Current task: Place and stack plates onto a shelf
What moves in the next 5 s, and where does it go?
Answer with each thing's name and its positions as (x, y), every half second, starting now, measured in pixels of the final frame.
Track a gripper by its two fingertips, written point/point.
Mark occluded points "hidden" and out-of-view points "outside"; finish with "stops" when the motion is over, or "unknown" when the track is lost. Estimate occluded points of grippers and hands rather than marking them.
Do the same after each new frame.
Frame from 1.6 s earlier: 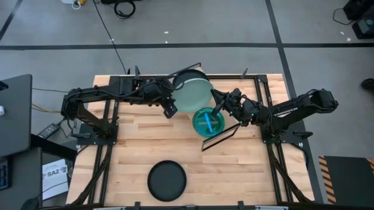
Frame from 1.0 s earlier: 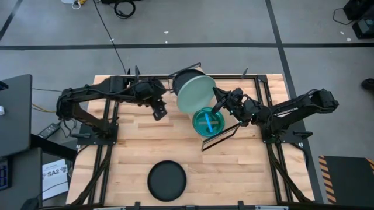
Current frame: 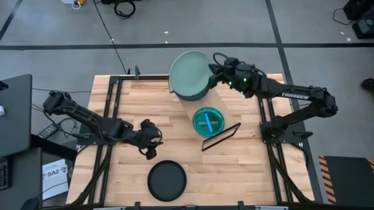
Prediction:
light green plate: (191, 73) (191, 75) (191, 77) (190, 79) (189, 80) (191, 81) stops
robot's left gripper: (162, 137)/(163, 143) (166, 139)/(167, 145) (166, 139)/(167, 145) (166, 139)/(167, 145) (166, 139)/(167, 145) (166, 139)/(167, 145) (166, 139)/(167, 145) (164, 148)/(164, 153) (153, 159)/(155, 163) (147, 169)/(150, 172) (149, 171)/(152, 174)
robot's right gripper: (210, 65)/(210, 65) (206, 67)/(206, 67) (204, 72)/(205, 72) (205, 73)/(206, 73) (204, 73)/(206, 73) (203, 74)/(208, 72) (207, 69)/(212, 67) (208, 84)/(210, 80) (206, 104)/(206, 98) (206, 117)/(205, 109) (207, 122)/(206, 114)

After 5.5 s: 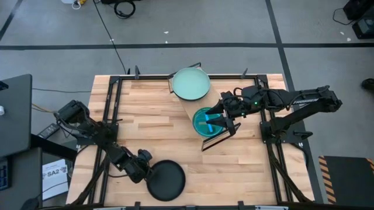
black plate: (166, 181) (165, 184) (165, 185) (173, 168) (181, 146) (183, 139) (181, 137) (182, 136) (183, 137) (184, 139) (184, 140)
robot's left gripper: (150, 172)/(152, 174) (151, 174)/(152, 174) (152, 175)/(152, 175) (161, 158)/(161, 158) (166, 136)/(166, 136) (167, 132)/(168, 132) (165, 129)/(166, 130) (166, 129)/(167, 130) (168, 133)/(169, 134) (168, 132)/(170, 136) (164, 134)/(165, 138)
robot's right gripper: (207, 122)/(206, 114) (207, 122)/(206, 114) (207, 122)/(206, 114) (199, 124)/(200, 118) (192, 126)/(194, 119) (190, 123)/(193, 117) (188, 124)/(191, 119) (189, 122)/(190, 120) stops

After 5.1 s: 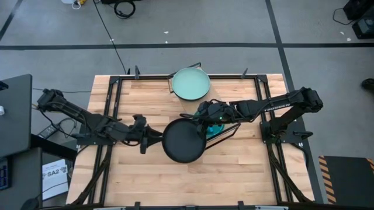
black plate: (184, 141) (184, 141) (183, 141) (185, 137) (187, 124) (187, 119) (187, 114) (187, 110) (188, 87) (185, 79) (184, 81)
robot's left gripper: (163, 135)/(164, 139) (155, 133)/(154, 139) (147, 128)/(146, 136) (143, 128)/(141, 135) (144, 123)/(144, 131) (145, 117)/(145, 124) (148, 117)/(148, 124) stops
robot's right gripper: (190, 121)/(191, 121) (190, 121)/(191, 121) (190, 121)/(190, 121) (192, 118)/(192, 117) (196, 105)/(196, 105) (196, 101)/(196, 101) (196, 98)/(197, 98) (197, 93)/(197, 93) (203, 75)/(203, 75) (198, 70)/(198, 70) (196, 73)/(196, 73)

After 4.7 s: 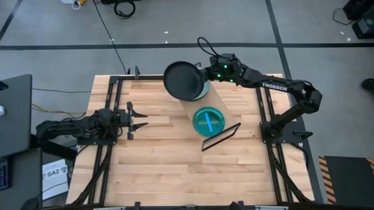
black plate: (183, 80) (184, 81) (186, 81) (189, 82) stops
robot's right gripper: (197, 71)/(197, 71) (197, 72)/(197, 72) (199, 72)/(200, 72) (198, 72)/(200, 71) (198, 72)/(201, 72) (195, 73)/(197, 73) (204, 66)/(205, 66) (220, 74)/(220, 74) (214, 101)/(214, 101) (226, 106)/(226, 106) (239, 106)/(239, 105)

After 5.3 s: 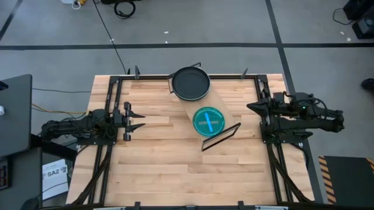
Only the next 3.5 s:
robot's right gripper: (246, 106)/(246, 105) (242, 110)/(242, 110) (236, 114)/(236, 113) (233, 115)/(233, 115) stops

